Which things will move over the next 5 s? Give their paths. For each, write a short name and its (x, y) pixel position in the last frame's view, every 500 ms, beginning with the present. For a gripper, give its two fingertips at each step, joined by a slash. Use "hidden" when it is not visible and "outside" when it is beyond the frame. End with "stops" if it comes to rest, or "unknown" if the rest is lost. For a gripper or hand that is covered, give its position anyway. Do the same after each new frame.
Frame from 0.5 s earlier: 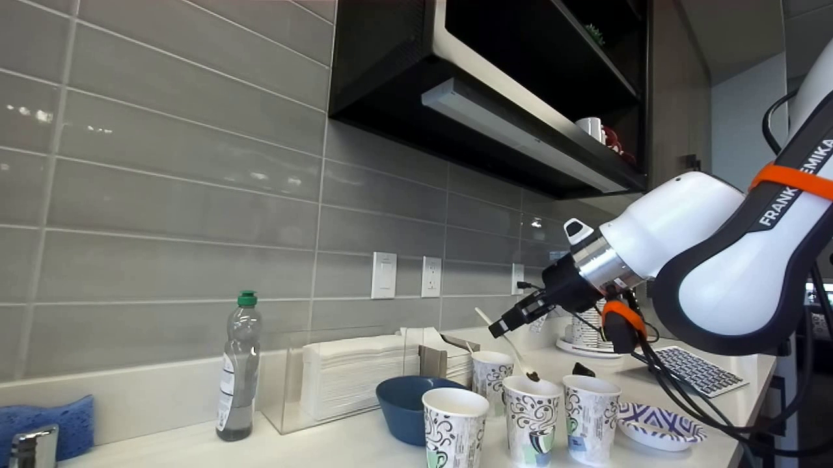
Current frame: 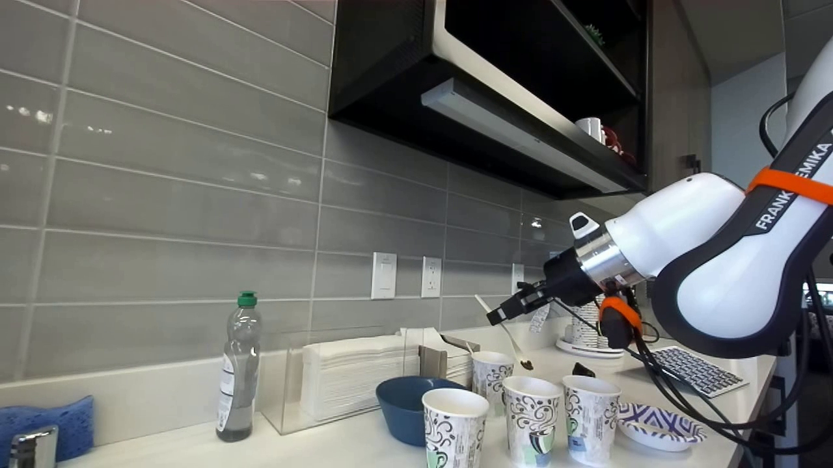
white plastic spoon: (505, 333) (503, 327) (500, 321) (500, 322) (502, 320) (501, 320) (501, 326) (505, 315) (528, 314) (550, 313) (584, 369)
gripper: (493, 319)/(490, 321) (492, 316)/(489, 317) (490, 306)/(487, 307) (492, 310)/(489, 311) (494, 312)/(490, 312) (493, 307)/(490, 307) (494, 317)/(490, 317) (494, 298)/(490, 299) (509, 292)/(506, 294) (540, 306)/(539, 309) (557, 357)/(557, 361)

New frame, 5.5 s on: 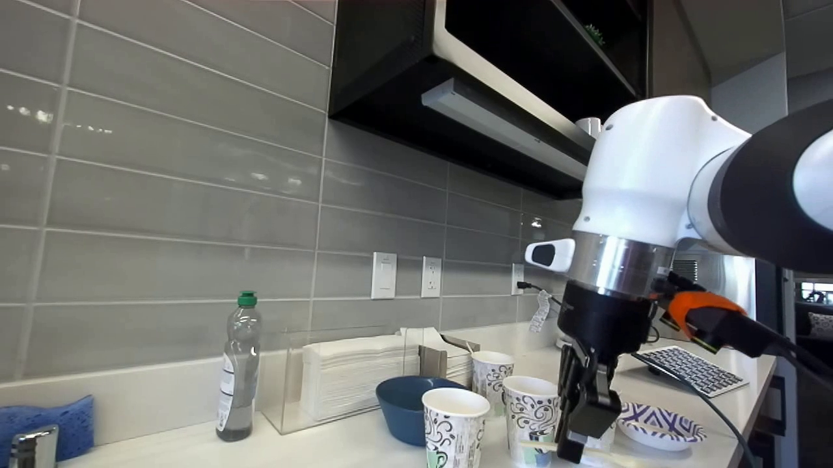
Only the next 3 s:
gripper: (564, 447)/(566, 454) outside outside outside outside outside outside

